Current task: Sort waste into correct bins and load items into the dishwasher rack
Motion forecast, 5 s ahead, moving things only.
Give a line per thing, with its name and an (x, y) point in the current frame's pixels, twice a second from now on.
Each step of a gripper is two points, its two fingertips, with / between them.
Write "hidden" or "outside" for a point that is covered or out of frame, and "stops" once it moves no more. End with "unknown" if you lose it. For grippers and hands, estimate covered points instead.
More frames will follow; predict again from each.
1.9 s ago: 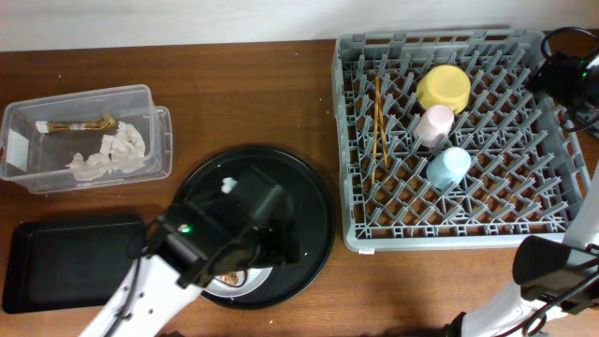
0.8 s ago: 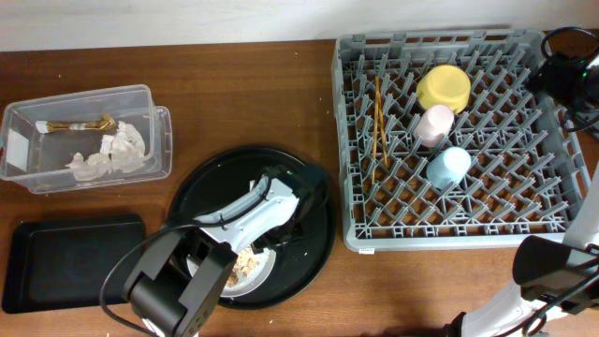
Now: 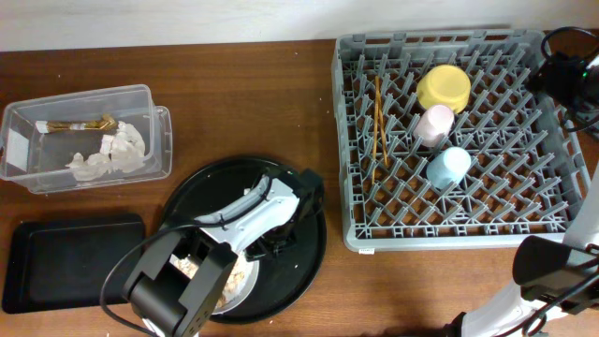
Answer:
white plate: (214, 270) (165, 228) (120, 216) (77, 224) (58, 224) (103, 222) (184, 225) (236, 226) (241, 228) stops
food scraps: (212, 278) (167, 236) (129, 234) (95, 258) (81, 269) stops
robot's left gripper: (257, 258)/(257, 258) (219, 214)/(219, 214) (161, 186)/(161, 186) (75, 190)/(75, 190) (31, 200)/(31, 200) (42, 207)/(42, 207) (217, 207)/(217, 207) (275, 219)/(284, 218) (95, 258)/(138, 211) (49, 279)/(80, 221) (49, 279)/(80, 221)
robot's right gripper: (534, 90)/(581, 124) (534, 90)/(581, 124) (534, 90)/(581, 124) (534, 90)/(581, 124) (534, 90)/(581, 124) (534, 90)/(581, 124) (534, 90)/(581, 124) (534, 90)/(581, 124) (504, 91)/(543, 127) (242, 207)/(283, 186) (269, 223)/(289, 216)

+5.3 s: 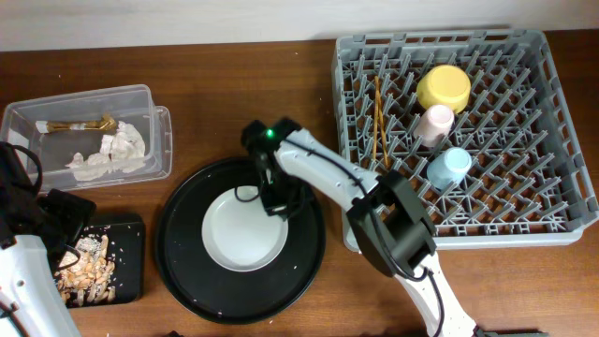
white plate: (245, 228) (332, 124) (381, 63) (373, 64) (365, 66) (360, 67) stops
robot's left gripper: (49, 279)/(80, 221) (49, 279)/(80, 221) (49, 279)/(80, 221) (49, 279)/(80, 221) (48, 279)/(79, 221) (48, 279)/(79, 221) (49, 279)/(79, 221) (48, 279)/(79, 221) (48, 279)/(79, 221) (48, 279)/(79, 221) (127, 227)/(163, 196)
robot's right gripper: (285, 218)/(286, 218) (451, 67)/(451, 67) (403, 78)/(403, 78) (354, 64)/(408, 74) (448, 224)/(514, 216) (497, 276)/(562, 280) (418, 211)/(464, 203) (420, 203)/(466, 202) (421, 204)/(470, 201) stops

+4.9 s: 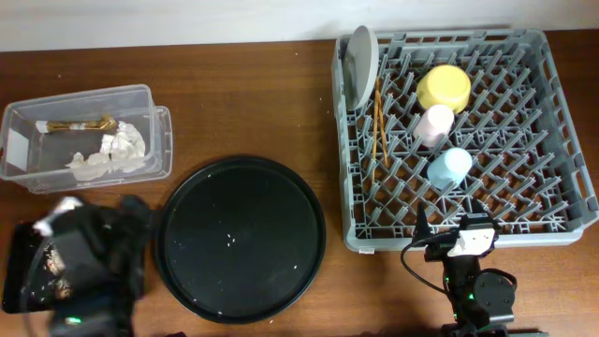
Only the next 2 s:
robot's left gripper: (91, 248)/(125, 202) (157, 225)/(195, 210) (147, 215)/(200, 214) stops

